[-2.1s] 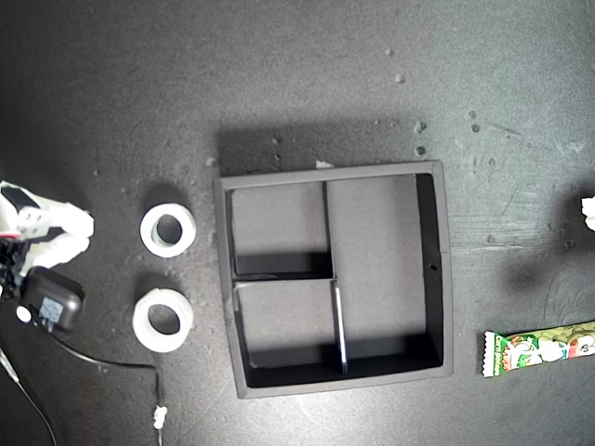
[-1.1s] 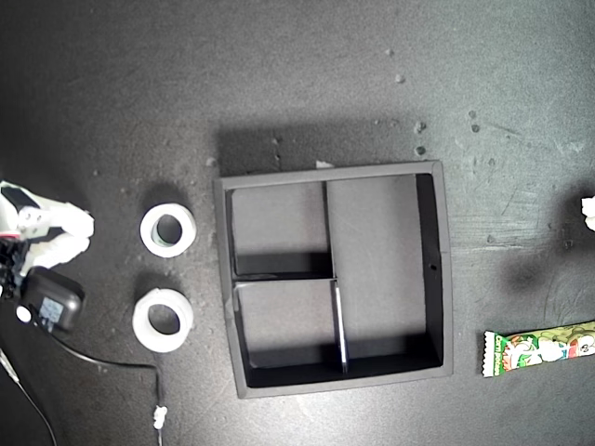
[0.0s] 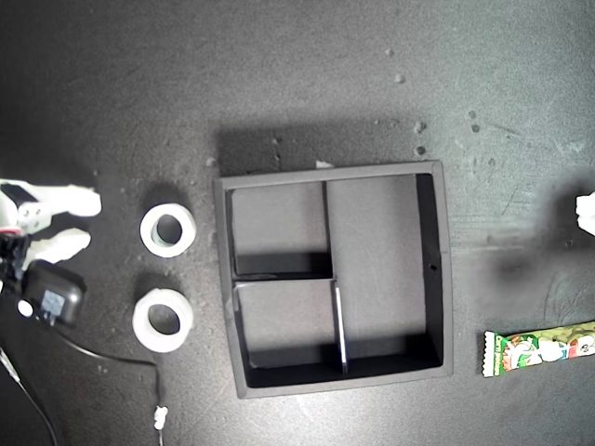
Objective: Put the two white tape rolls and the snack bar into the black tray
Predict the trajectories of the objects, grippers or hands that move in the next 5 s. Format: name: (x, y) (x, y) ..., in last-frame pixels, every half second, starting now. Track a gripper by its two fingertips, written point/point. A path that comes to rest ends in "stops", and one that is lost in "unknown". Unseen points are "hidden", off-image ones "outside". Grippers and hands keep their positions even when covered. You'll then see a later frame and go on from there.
small white tape roll: (168, 230) (168, 230) (168, 230) (167, 229) (159, 224) (151, 219) (174, 237) (243, 289) (296, 330) (286, 328) (276, 325)
robot's left gripper: (83, 230)/(89, 211) (92, 214)/(94, 181) (141, 213)/(145, 201) (128, 258)/(145, 236) (136, 263)/(156, 244) (139, 260)/(160, 241) (140, 231)/(143, 228) (251, 313)/(254, 311) (269, 352)/(272, 350) (263, 346)/(282, 334) (218, 339)/(236, 326)
robot's right gripper: (580, 224)/(580, 222) (553, 244)/(553, 244) (549, 264)/(549, 264) (548, 263)/(548, 263) (550, 267)/(550, 266) (550, 266)/(550, 266) (546, 223)/(546, 222) (578, 240)/(578, 240) (589, 332)/(589, 332) (561, 390)/(548, 351) (570, 389)/(560, 356)

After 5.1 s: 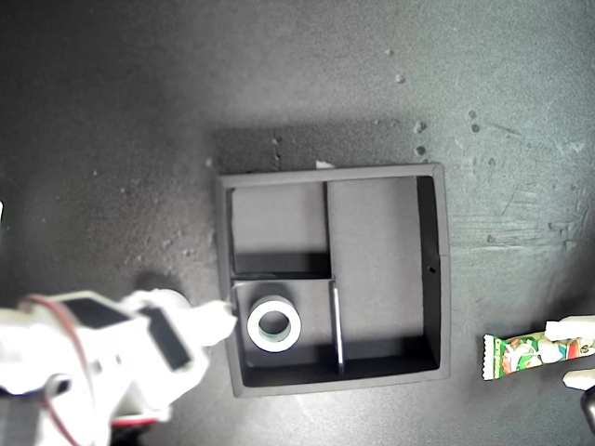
large white tape roll: (163, 320) (163, 320) (163, 320) (163, 320) (155, 315) (131, 291) (140, 261) (176, 233) (230, 222) (268, 224) (274, 236)
green wrapped snack bar: (571, 345) (578, 339) (588, 319) (589, 294) (590, 321) (577, 307) (571, 288) (578, 299) (542, 272) (505, 238) (465, 228)
robot's left gripper: (188, 340)/(204, 327) (59, 339)/(73, 323) (97, 351)/(113, 333) (121, 351)/(143, 332) (134, 345)/(156, 326) (128, 307)/(129, 305) (123, 275)/(125, 273) (157, 249)/(160, 247) (218, 245)/(220, 243) (248, 260)/(250, 258) (242, 272)/(263, 248)
robot's right gripper: (573, 384)/(562, 352) (575, 352)/(574, 349) outside (574, 307)/(575, 304) (572, 326)/(572, 322) (546, 304)/(547, 301) (548, 313)/(549, 310) (583, 316)/(585, 313) (543, 282)/(542, 279) (486, 240)/(484, 239) (458, 224)/(456, 223)

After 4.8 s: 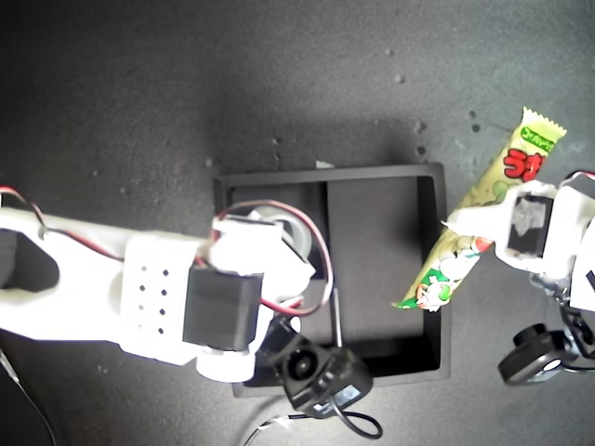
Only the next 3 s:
green wrapped snack bar: (482, 213) (441, 252) (419, 254) (396, 257) (383, 258) stops
robot's left gripper: (250, 271)/(260, 261) (172, 224)/(178, 214) (69, 228)/(69, 228) (93, 242)/(93, 242) (90, 238)/(90, 238) (80, 235)/(80, 235) (75, 233)/(75, 233)
robot's right gripper: (464, 227)/(462, 226) (425, 266)/(423, 265) (452, 263)/(388, 244) outside (589, 223)/(589, 223) (573, 219)/(573, 219) (593, 215)/(593, 215)

